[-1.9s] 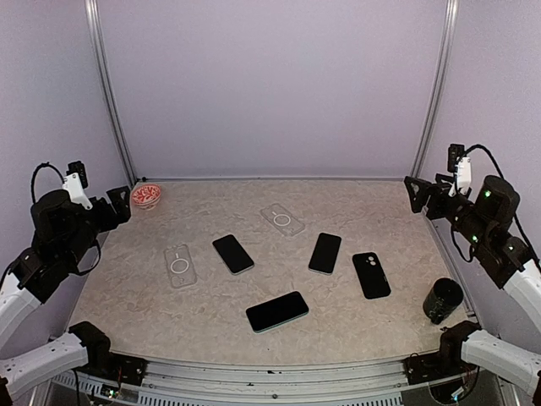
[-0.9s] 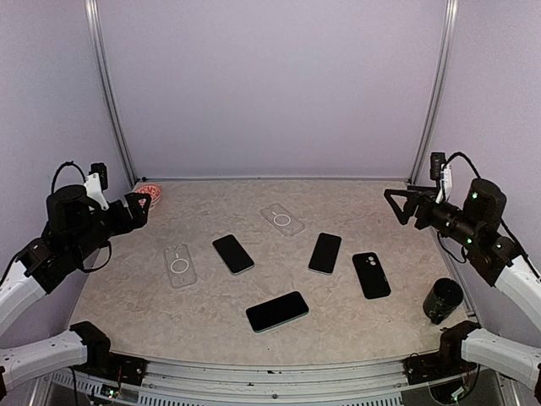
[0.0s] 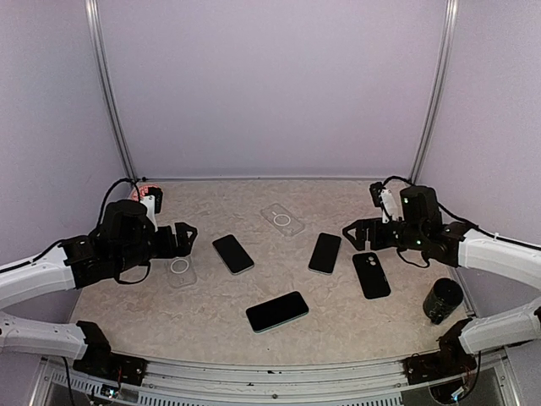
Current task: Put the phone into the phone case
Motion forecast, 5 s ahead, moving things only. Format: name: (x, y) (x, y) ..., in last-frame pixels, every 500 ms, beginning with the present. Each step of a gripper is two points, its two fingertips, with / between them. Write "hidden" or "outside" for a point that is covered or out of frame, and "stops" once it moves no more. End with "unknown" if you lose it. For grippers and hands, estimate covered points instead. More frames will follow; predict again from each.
black phone with teal edge: (277, 311) (277, 311) (277, 311) (277, 311) (276, 309) (272, 301) (268, 295) (271, 296) (273, 297) stops
robot's left gripper: (164, 233)/(196, 231) (181, 248)/(213, 250) (200, 262)/(230, 267) (218, 277)/(247, 286) (220, 277)/(249, 286) (222, 278)/(250, 287) (225, 286)/(253, 296) (235, 299)/(260, 311) (256, 310)/(279, 326) (283, 311)/(305, 329) (260, 266)/(286, 282)
robot's right gripper: (343, 232)/(370, 228) (318, 267)/(344, 251) (314, 300)/(336, 274) (310, 317)/(328, 287) (307, 313)/(325, 283) (297, 299)/(318, 271) (292, 279)/(317, 256) (306, 240)/(338, 224) (312, 247)/(345, 232) (318, 255)/(350, 240) (315, 264)/(347, 251)

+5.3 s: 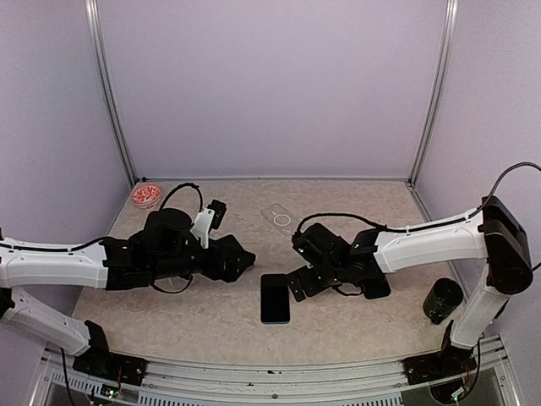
black phone with teal edge: (275, 298) (275, 298) (275, 298) (282, 296) (291, 293) (289, 293) (287, 289) (285, 279) (282, 269) (279, 267) (275, 266)
robot's left gripper: (226, 248)/(254, 258) (208, 243)/(237, 252) (204, 243)/(234, 250) (202, 242)/(232, 250) (202, 242)/(232, 250) (203, 242)/(232, 249) (199, 242)/(229, 246) (206, 245)/(234, 246) (228, 256)/(252, 258) (247, 259)/(265, 260) (261, 261)/(270, 260)
robot's right gripper: (290, 286)/(322, 271) (260, 293)/(293, 280) (259, 303)/(293, 290) (267, 307)/(300, 295) (281, 302)/(311, 291) (279, 299)/(304, 288) (278, 298)/(300, 283) (283, 293)/(302, 273) (281, 278)/(300, 257) (276, 286)/(292, 260) (273, 284)/(289, 257)

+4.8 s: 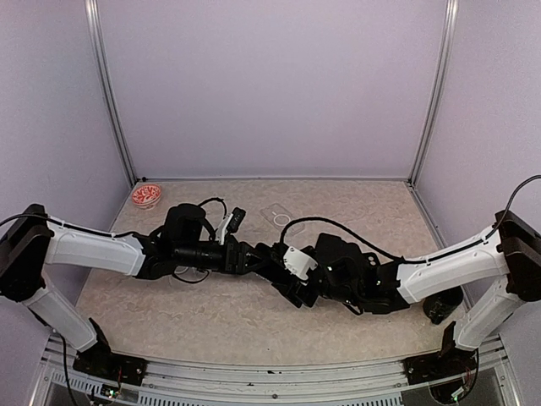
black phone with teal edge: (276, 266) (273, 266) (273, 266) (270, 253) (268, 237) (263, 228) (269, 233) (271, 234) (271, 235) (271, 237) (276, 242)
robot's left gripper: (254, 262)/(268, 261) (265, 263)/(269, 263) (267, 264)/(268, 263) (258, 248)/(259, 248) (252, 236)/(253, 236) (246, 228)/(247, 228) (253, 233)/(253, 233) (254, 232)/(254, 233) (255, 233)/(255, 234) (255, 232)/(255, 233) (234, 224)/(240, 226)
robot's right gripper: (274, 285)/(290, 258) (273, 283)/(289, 256) (271, 282)/(293, 249) (287, 254)/(314, 226) (294, 245)/(313, 227) (284, 246)/(297, 229) (277, 244)/(282, 231) (276, 241)/(277, 232) (275, 240)/(275, 236) (276, 239)/(276, 239) (282, 243)/(282, 242)

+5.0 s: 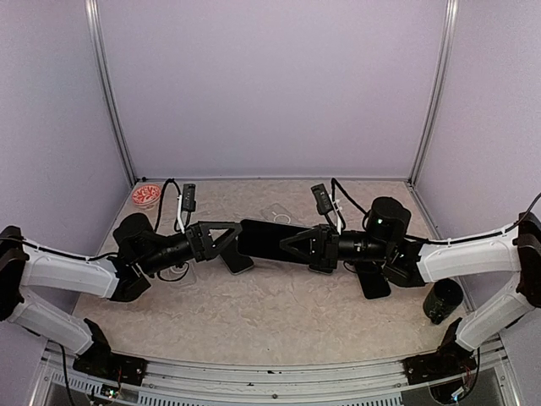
black phone with teal edge: (276, 242) (281, 245) (282, 247) (283, 249) (283, 250) (283, 250) (283, 252) (284, 253) (292, 239) (315, 225) (323, 221)
clear phone case with white ring: (180, 266) (180, 266) (180, 266) (180, 266) (180, 266) (180, 266) (183, 264) (183, 259) (200, 243) (258, 265) (288, 288)
robot's left gripper: (234, 224)/(240, 226) (193, 238)/(213, 227) (166, 265)/(194, 252) (160, 273)/(187, 262) (161, 276)/(183, 267) (163, 277)/(179, 271) (170, 274)/(172, 273) (170, 270)/(171, 270) (183, 249)/(184, 249) (240, 264)/(241, 265) (272, 282)/(273, 283)
robot's right gripper: (282, 243)/(282, 242) (284, 246)/(285, 246) (285, 248)/(285, 247) (285, 249)/(286, 248) (285, 249)/(286, 249) (285, 251)/(286, 250) (285, 252)/(285, 252) (285, 253)/(286, 252) (293, 240)/(293, 240) (317, 225)/(318, 224) (326, 221)/(327, 221)

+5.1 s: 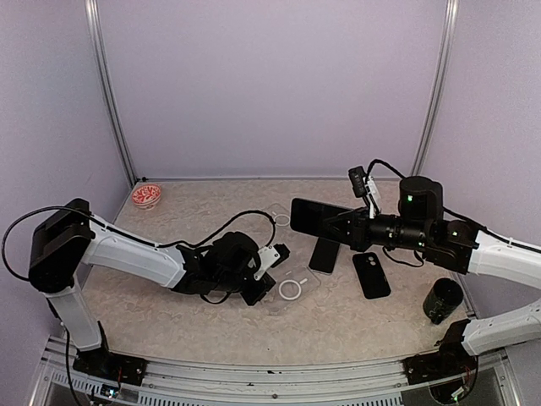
black phone with teal edge: (324, 221) (324, 222) (324, 222) (324, 225) (325, 228) (324, 233) (311, 245) (299, 257) (287, 267) (287, 272) (285, 277)
robot's left gripper: (272, 283)/(273, 283) (273, 284)/(275, 287) (269, 271)/(282, 289) (267, 285)/(286, 317) (258, 283)/(279, 312) (242, 273)/(266, 300) (227, 265)/(255, 289) (197, 235)/(229, 242) (212, 250)/(240, 255) (222, 257)/(248, 260) (228, 263)/(253, 266)
robot's right gripper: (326, 222)/(327, 221) (326, 223)/(327, 222) (326, 223)/(327, 223) (328, 222)/(329, 221) (330, 222)/(331, 221) (324, 233)/(325, 233) (316, 248)/(318, 248) (300, 266)/(301, 267) (288, 268)/(289, 268) (289, 271)/(290, 272) (288, 276)/(288, 276)

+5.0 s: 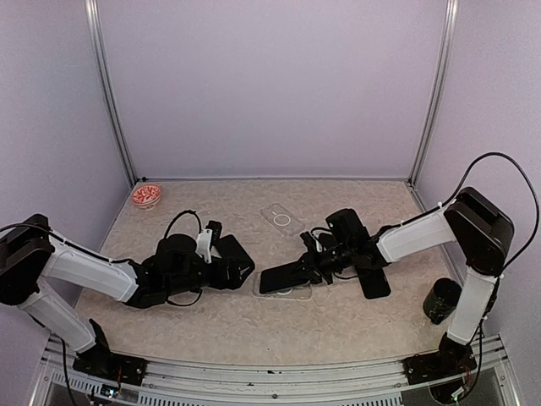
robot's left gripper: (228, 263)/(253, 266) (237, 273)/(263, 278) (250, 275)/(276, 280) (251, 281)/(276, 286) (253, 286)/(278, 290) (253, 285)/(278, 288) (253, 280)/(278, 281) (253, 280)/(278, 282) (249, 277)/(273, 279) (243, 273)/(265, 274) (247, 277)/(268, 278)

